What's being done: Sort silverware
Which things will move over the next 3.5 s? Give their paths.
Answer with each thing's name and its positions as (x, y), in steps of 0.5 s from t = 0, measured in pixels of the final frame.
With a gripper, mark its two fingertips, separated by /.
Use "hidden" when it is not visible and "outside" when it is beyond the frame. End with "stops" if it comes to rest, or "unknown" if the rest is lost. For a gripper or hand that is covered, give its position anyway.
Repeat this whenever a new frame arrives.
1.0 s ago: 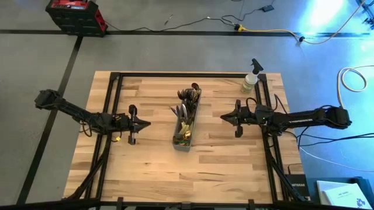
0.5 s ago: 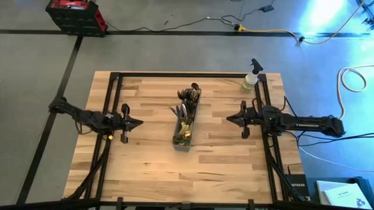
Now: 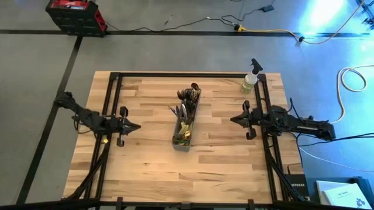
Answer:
robot's left gripper: (141, 127)/(141, 127) (137, 136)/(137, 136) (126, 157)/(126, 157) (130, 154)/(130, 154) (141, 113)/(141, 113) stops
robot's right gripper: (231, 119)/(231, 119) (232, 122)/(232, 122) (241, 139)/(241, 139) (237, 135)/(237, 135) (231, 112)/(231, 112) (231, 108)/(231, 108) stops

